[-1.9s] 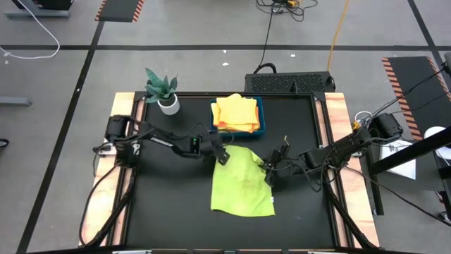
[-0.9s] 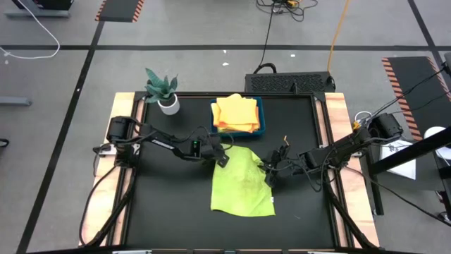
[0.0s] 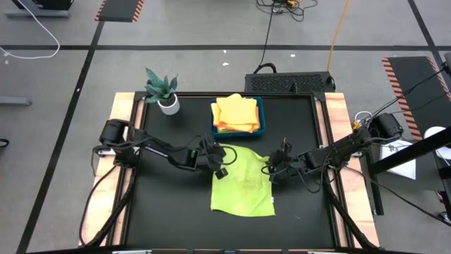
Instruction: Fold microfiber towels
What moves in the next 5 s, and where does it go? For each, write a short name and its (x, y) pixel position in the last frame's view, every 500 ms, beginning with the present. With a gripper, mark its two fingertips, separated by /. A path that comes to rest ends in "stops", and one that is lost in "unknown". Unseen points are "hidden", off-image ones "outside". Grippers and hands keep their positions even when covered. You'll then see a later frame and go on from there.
left gripper: (218, 155)/(221, 144) (218, 152)/(221, 144) (219, 148)/(221, 144) (219, 146)/(221, 144) (219, 146)/(221, 144) (219, 146)/(221, 144) (221, 148)/(222, 146) stops
right gripper: (265, 164)/(267, 161) (267, 162)/(269, 158) (269, 160)/(271, 156) (273, 157)/(274, 155) (277, 159)/(278, 154) (276, 159)/(278, 151) (273, 158)/(276, 152) (274, 155)/(276, 150) stops

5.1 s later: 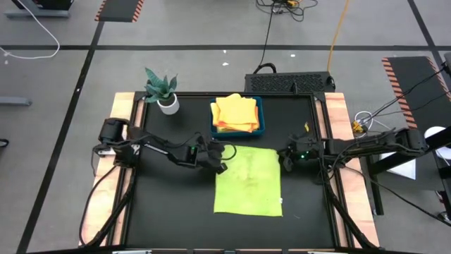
lime green microfiber towel: (248, 181) (247, 186) (247, 191) (246, 196) (246, 191) (247, 186) (247, 189) (246, 194) (246, 196) (249, 198) (250, 199)
left gripper: (221, 150)/(222, 147) (218, 164)/(219, 161) (215, 177)/(216, 175) (213, 190)/(213, 188) (215, 180)/(215, 178) (217, 169)/(217, 167) (217, 180)/(217, 178) (217, 198)/(217, 196) (217, 206)/(217, 204) (217, 213)/(217, 208) (222, 213)/(221, 205)
right gripper: (276, 153)/(277, 151) (276, 165)/(276, 163) (276, 176)/(276, 174) (276, 188)/(276, 186) (276, 174)/(276, 172) (276, 161)/(276, 159) (276, 170)/(276, 168) (277, 189)/(277, 187) (281, 199)/(280, 197) (284, 205)/(283, 201) (282, 202)/(282, 197)

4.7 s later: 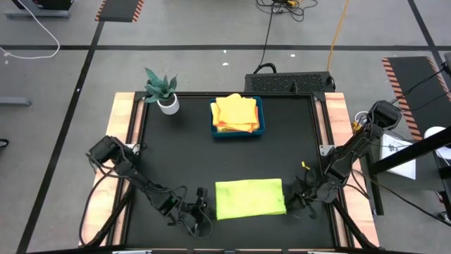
left gripper: (218, 217)/(217, 210) (225, 211)/(224, 202) (232, 206)/(232, 195) (240, 200)/(240, 188) (250, 193)/(250, 181) (261, 187)/(260, 174) (270, 182)/(269, 168) (271, 184)/(271, 170) (271, 183)/(271, 174) (270, 182)/(271, 177) (269, 183)/(269, 180)
right gripper: (285, 207)/(284, 202) (281, 199)/(281, 193) (277, 192)/(277, 183) (274, 185)/(275, 176) (274, 184)/(275, 177) (274, 182)/(274, 177) (273, 180)/(274, 178) (271, 180)/(271, 177) (270, 180)/(271, 177) (272, 183)/(272, 178) (276, 191)/(275, 182)

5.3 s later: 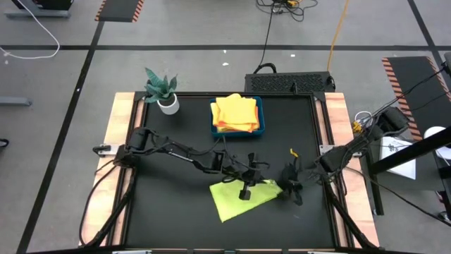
lime green microfiber towel: (245, 197) (242, 197) (243, 197) (248, 199) (239, 201) (231, 203) (224, 203) (223, 192) (222, 185) (219, 190) (217, 196)
left gripper: (268, 183)/(268, 181) (265, 183)/(265, 181) (263, 184)/(263, 182) (252, 191)/(252, 188) (240, 190)/(240, 188) (229, 189)/(229, 187) (219, 186)/(219, 184) (217, 173)/(217, 171) (214, 165)/(214, 163) (210, 181)/(210, 178) (206, 196)/(206, 193)
right gripper: (278, 195)/(276, 183) (275, 192)/(276, 186) (276, 193)/(276, 191) (274, 200)/(273, 197) (264, 196)/(263, 193) (254, 193)/(254, 190) (245, 188)/(246, 185) (243, 178)/(243, 175) (240, 172)/(241, 169) (237, 187)/(238, 184) (234, 201)/(235, 198)

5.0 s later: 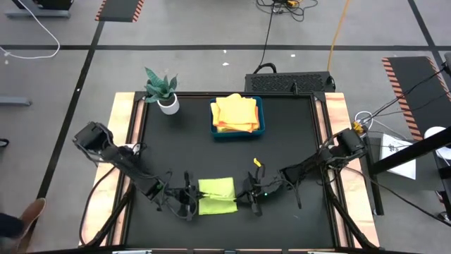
lime green microfiber towel: (217, 196) (219, 200) (222, 204) (223, 206) (223, 206) (224, 206) (224, 206) (224, 205) (221, 207) (217, 209) (216, 209)
left gripper: (206, 196)/(206, 193) (206, 202)/(206, 198) (205, 208)/(205, 202) (207, 217)/(206, 210) (209, 219)/(209, 212) (212, 220)/(213, 213) (214, 219)/(215, 212) (213, 216)/(214, 211) (208, 216)/(209, 213) (202, 215)/(202, 211) (198, 214)/(199, 207)
right gripper: (234, 201)/(235, 198) (235, 204)/(237, 201) (237, 207)/(240, 203) (237, 209)/(235, 199) (241, 208)/(240, 197) (245, 207)/(244, 196) (248, 207)/(248, 195) (247, 207)/(247, 195) (247, 207)/(246, 195) (246, 207)/(245, 195) (242, 207)/(241, 195)

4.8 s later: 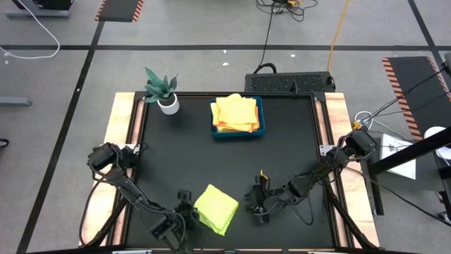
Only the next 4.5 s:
lime green microfiber towel: (216, 209) (216, 209) (216, 209) (216, 209) (215, 208) (221, 200) (230, 169) (235, 132) (233, 116) (235, 114)
left gripper: (199, 214)/(198, 208) (198, 214)/(199, 205) (207, 197)/(209, 186) (207, 193)/(212, 189) (208, 191)/(211, 188) (215, 183)/(217, 180) (222, 159)/(222, 156) (223, 125)/(223, 122) (220, 104)/(220, 101) (221, 102)/(221, 99)
right gripper: (245, 207)/(245, 195) (237, 207)/(236, 195) (233, 205)/(234, 191) (231, 205)/(233, 194) (232, 205)/(235, 198) (239, 198)/(240, 194) (246, 170)/(247, 167) (252, 128)/(252, 125) (249, 107)/(250, 104) (249, 104)/(249, 102)

